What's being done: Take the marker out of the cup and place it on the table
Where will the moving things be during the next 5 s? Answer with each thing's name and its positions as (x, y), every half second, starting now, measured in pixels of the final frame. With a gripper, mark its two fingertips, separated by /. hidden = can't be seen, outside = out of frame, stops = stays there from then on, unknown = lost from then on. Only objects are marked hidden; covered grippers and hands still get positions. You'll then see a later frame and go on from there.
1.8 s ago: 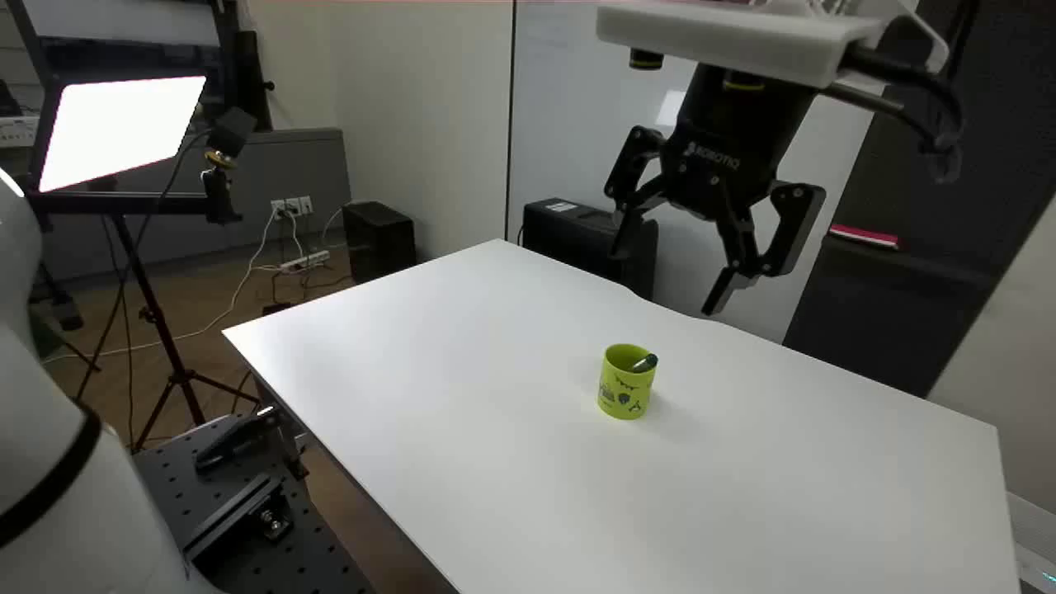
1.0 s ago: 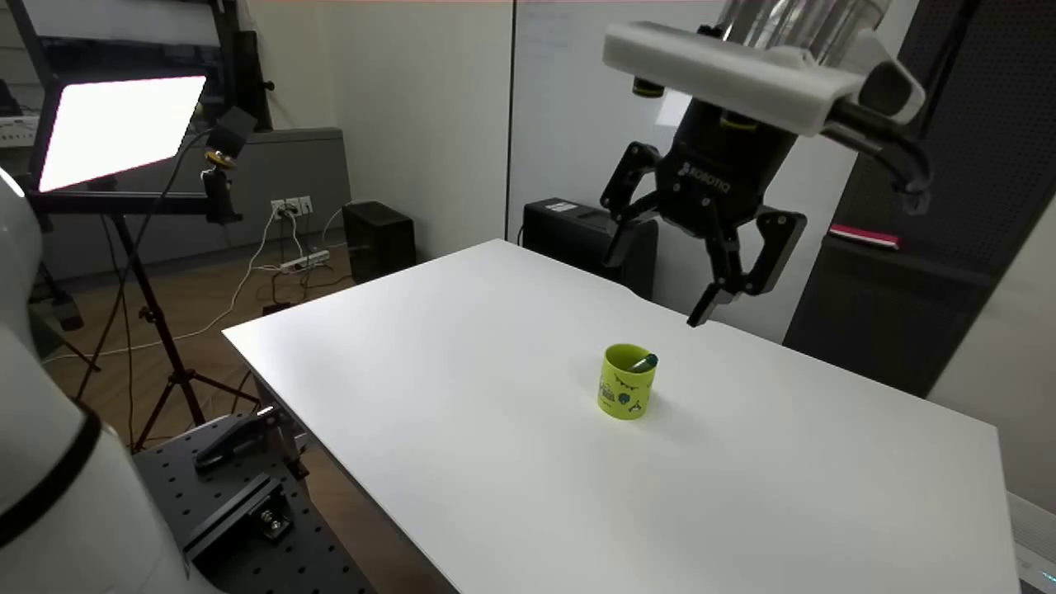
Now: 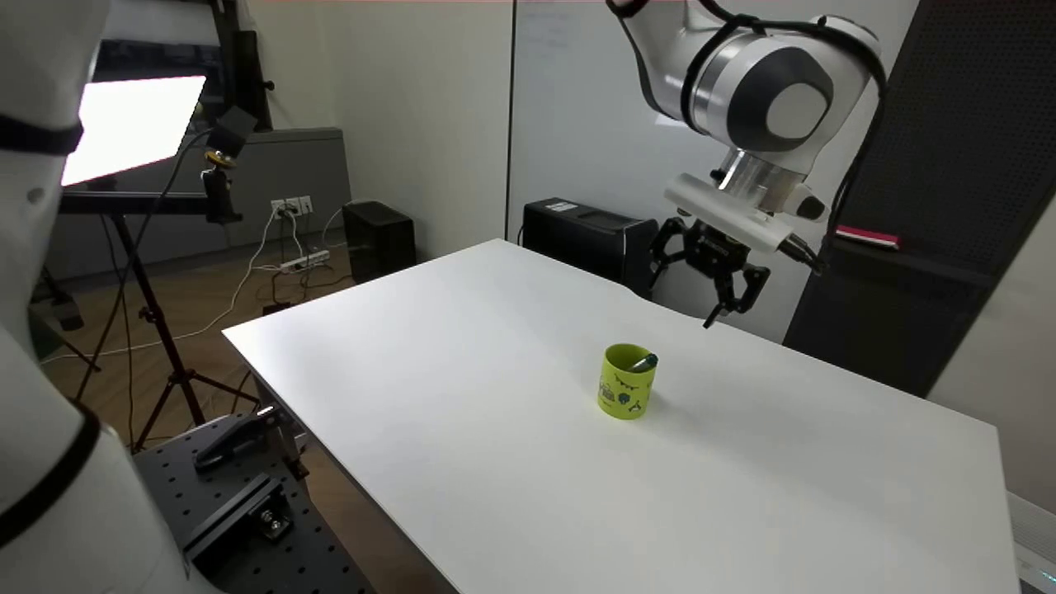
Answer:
gripper: (706, 326)/(655, 291) (690, 343)/(646, 309) (694, 370)/(649, 335) (690, 373)/(645, 337) (689, 373)/(644, 337) (689, 373)/(644, 337) (688, 380)/(642, 345) (683, 392)/(638, 357) (689, 390)/(644, 357) (683, 386)/(648, 360) (669, 381)/(657, 373)

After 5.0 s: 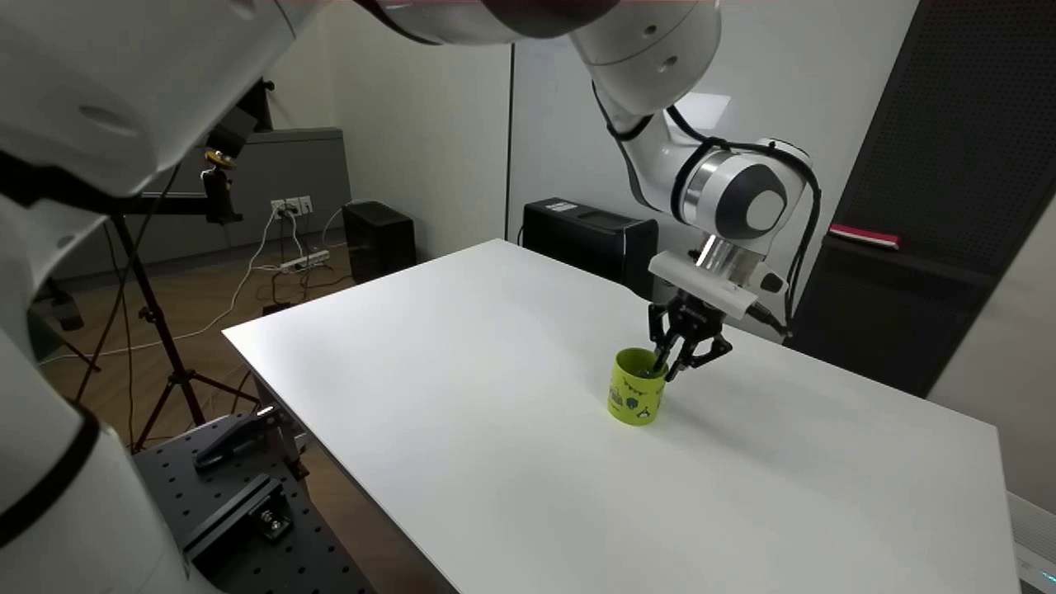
gripper: (669, 381)/(657, 373) (669, 387)/(660, 381) (689, 389)/(655, 369) (709, 370)/(668, 344) (686, 385)/(657, 360) (676, 390)/(649, 364) (674, 390)/(654, 361) (663, 397)/(646, 367) (657, 392)/(646, 371) (655, 384)/(649, 372) (656, 371)/(651, 363)

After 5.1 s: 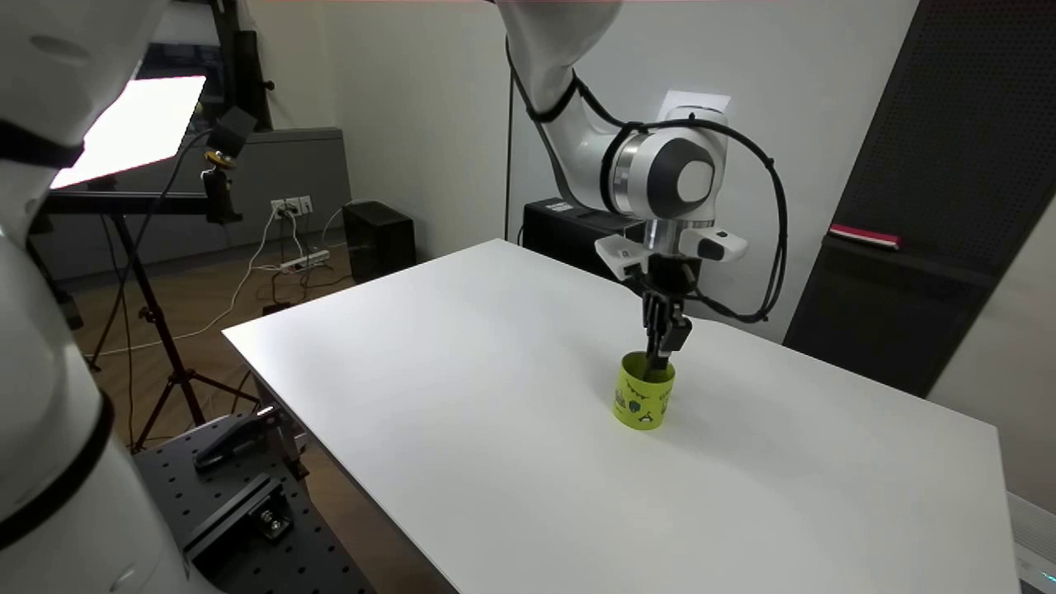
green-capped marker: (648, 380) (656, 359) (648, 331) (628, 319) (636, 297) (623, 288) (597, 302) (566, 327) (550, 342) (540, 353) (533, 361)
lime green mug: (644, 391) (643, 391) (642, 387) (633, 369) stops
gripper: (659, 368)/(654, 360) (667, 342)/(661, 336) (664, 313)/(656, 306) (638, 304)/(630, 298) (644, 283)/(634, 278) (639, 267)/(630, 262) (592, 293)/(583, 288) (558, 322)/(549, 317) (532, 364)/(524, 358) (533, 381)/(516, 368) (562, 361)/(531, 338)

